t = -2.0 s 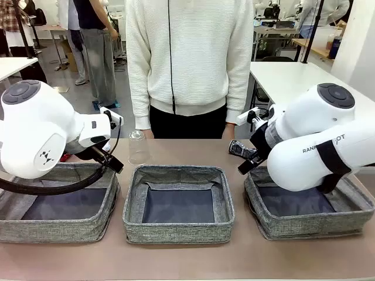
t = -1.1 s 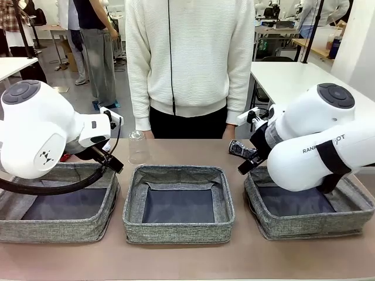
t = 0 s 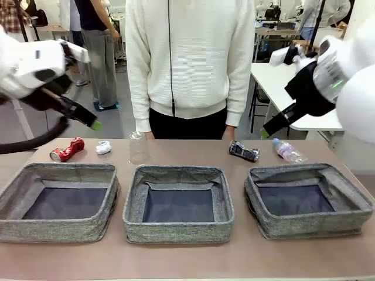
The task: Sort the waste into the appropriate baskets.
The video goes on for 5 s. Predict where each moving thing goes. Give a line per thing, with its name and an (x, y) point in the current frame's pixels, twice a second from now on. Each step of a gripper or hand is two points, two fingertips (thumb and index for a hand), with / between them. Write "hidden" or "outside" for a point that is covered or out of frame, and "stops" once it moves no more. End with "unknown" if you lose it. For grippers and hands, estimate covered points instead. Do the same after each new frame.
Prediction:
hand on the left: (154, 143)/(148, 153) (154, 143)/(148, 153) (153, 143)/(148, 152) (152, 143)/(147, 152) (148, 136)/(141, 143) (109, 122)/(92, 132) (103, 119)/(83, 129) stops
robot's left gripper: (99, 130)/(76, 117) (91, 128)/(72, 124) outside outside outside outside outside outside (44, 121)/(36, 129) (59, 139)/(43, 137) (62, 143)/(47, 141)
robot's right gripper: (283, 122)/(260, 135) (292, 115)/(268, 119) outside outside stops

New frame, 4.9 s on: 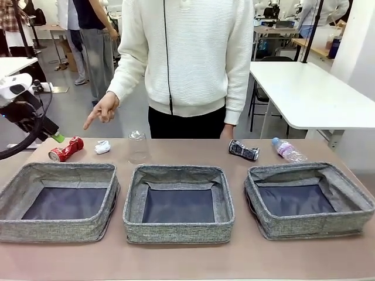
crushed red can: (67, 150) (67, 150) (67, 150) (67, 150) (67, 150) (65, 150) (62, 150) (50, 133) (34, 113) (18, 97) (51, 78)
hand on the left: (104, 119)/(84, 129) (105, 120)/(85, 130) (105, 120)/(85, 130) (106, 120)/(86, 131) (107, 120)/(87, 131) (107, 120)/(87, 131) (107, 120)/(87, 131) (102, 120)/(83, 129) (111, 130)/(100, 138) (127, 143)/(122, 152) (133, 144)/(127, 152)
hand on the right: (220, 141)/(224, 149) (220, 141)/(224, 149) (220, 141)/(224, 149) (220, 141)/(224, 149) (220, 141)/(224, 149) (219, 141)/(223, 149) (219, 141)/(223, 149) (218, 141)/(222, 149) (213, 141)/(218, 148) (207, 140)/(213, 148) (208, 140)/(213, 148)
robot's left gripper: (61, 141)/(46, 139) (72, 141)/(59, 141) (76, 143)/(62, 141) (78, 150)/(63, 147) (78, 152)/(66, 149) (71, 157)/(67, 156) (67, 163)/(65, 162) (57, 154)/(57, 154) (35, 111)/(35, 111) (32, 113)/(32, 113) (51, 103)/(51, 103)

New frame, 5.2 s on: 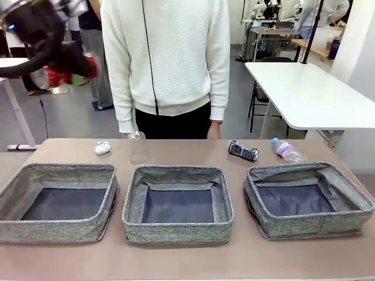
crushed red can: (64, 71) (153, 60) (166, 64) (170, 71) (170, 70) (169, 70) (169, 70) (169, 70) (170, 86) (172, 166) (176, 183)
hand on the left: (135, 144)/(129, 152) (139, 144)/(134, 152) (146, 144)/(141, 152) (151, 143)/(145, 153) (151, 143)/(146, 153) (153, 137)/(153, 143) (164, 133)/(163, 142) (179, 134)/(171, 151) (181, 135)/(172, 152) (181, 135)/(172, 152) outside
hand on the right: (208, 140)/(213, 148) (212, 142)/(217, 150) (216, 142)/(220, 150) (219, 142)/(223, 150) stops
robot's left gripper: (84, 93)/(84, 93) (176, 77)/(176, 77) (179, 80)/(179, 80) (180, 89)/(180, 89) (181, 87)/(181, 87) (180, 87)/(180, 87) (180, 87)/(180, 87) (180, 87)/(180, 87) (180, 87)/(180, 87) (178, 162)/(178, 162) (181, 186)/(181, 186)

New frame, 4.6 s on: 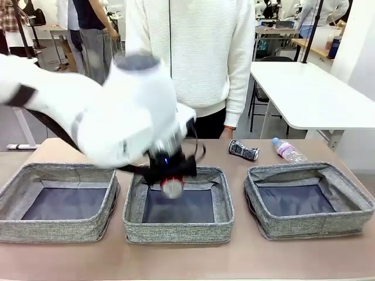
crushed red can: (172, 182) (177, 183) (182, 184) (185, 199) (187, 205) stops
hand on the left: (181, 135)/(172, 152) outside outside outside outside outside (134, 144)/(130, 152) (136, 144)/(131, 152) (137, 144)/(132, 152) (152, 143)/(147, 152) (151, 143)/(145, 152)
hand on the right: (220, 142)/(224, 150) (219, 142)/(223, 150) (218, 142)/(222, 149) (217, 141)/(221, 149) (212, 141)/(217, 149) (207, 141)/(213, 148) (204, 140)/(210, 148) (205, 141)/(211, 148) (208, 141)/(213, 149) (216, 141)/(221, 149) (219, 133)/(218, 139)
robot's left gripper: (176, 181)/(176, 181) (182, 184)/(182, 184) (187, 183)/(178, 184) (194, 177)/(169, 180) (200, 173)/(168, 176) (229, 151)/(196, 154) (86, 104)/(79, 126) (4, 125)/(2, 155) (2, 134)/(2, 165) stops

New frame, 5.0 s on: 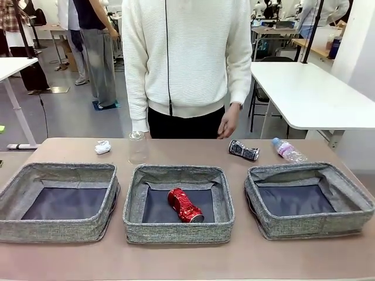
clear plastic bottle with blue cap: (289, 152) (289, 152) (289, 152) (289, 152) (289, 152) (289, 152) (289, 152) (289, 152) (289, 152) (289, 151) (299, 144)
hand on the right: (219, 133)/(218, 139) (236, 126)/(244, 134) (253, 119)/(270, 130) (256, 118)/(275, 129) (254, 117)/(274, 128) (255, 118)/(274, 129) (254, 118)/(273, 129) (253, 118)/(272, 129) (254, 119)/(273, 130) (254, 119)/(273, 130) (248, 122)/(264, 132)
robot's right gripper: outside outside outside (367, 143)/(348, 124) (336, 133)/(311, 128) (325, 136)/(302, 131) (298, 147)/(278, 145) (292, 152)/(273, 149) (284, 152)/(281, 151) (288, 152)/(280, 151) (296, 147)/(292, 146)

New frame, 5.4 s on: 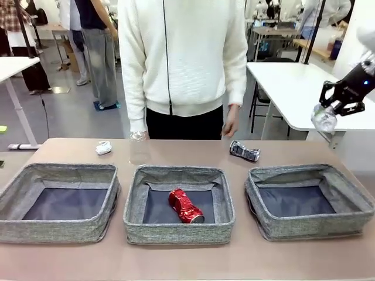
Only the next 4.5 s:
clear plastic bottle with blue cap: (323, 118) (316, 132) (286, 118) (207, 68) (200, 45) (204, 33) (196, 45) (199, 36) stops
hand on the left: (148, 143)/(143, 152) (136, 144)/(131, 152) (135, 144)/(130, 152) (137, 145)/(132, 153) (150, 143)/(145, 152) (159, 142)/(154, 152) (152, 143)/(147, 152) (152, 143)/(146, 153) (152, 143)/(146, 153) (155, 109)/(157, 116)
hand on the right: (224, 133)/(227, 138) (210, 139)/(215, 146) (210, 140)/(214, 148) (211, 141)/(216, 149) (217, 142)/(221, 149) (225, 142)/(229, 150) (219, 142)/(223, 150) stops
robot's right gripper: (320, 118)/(315, 114) (309, 135)/(303, 130) (282, 118)/(277, 114) (205, 68)/(196, 65) (203, 44)/(194, 42) (205, 36)/(196, 34) (199, 47)/(190, 45) (201, 39)/(192, 37) stops

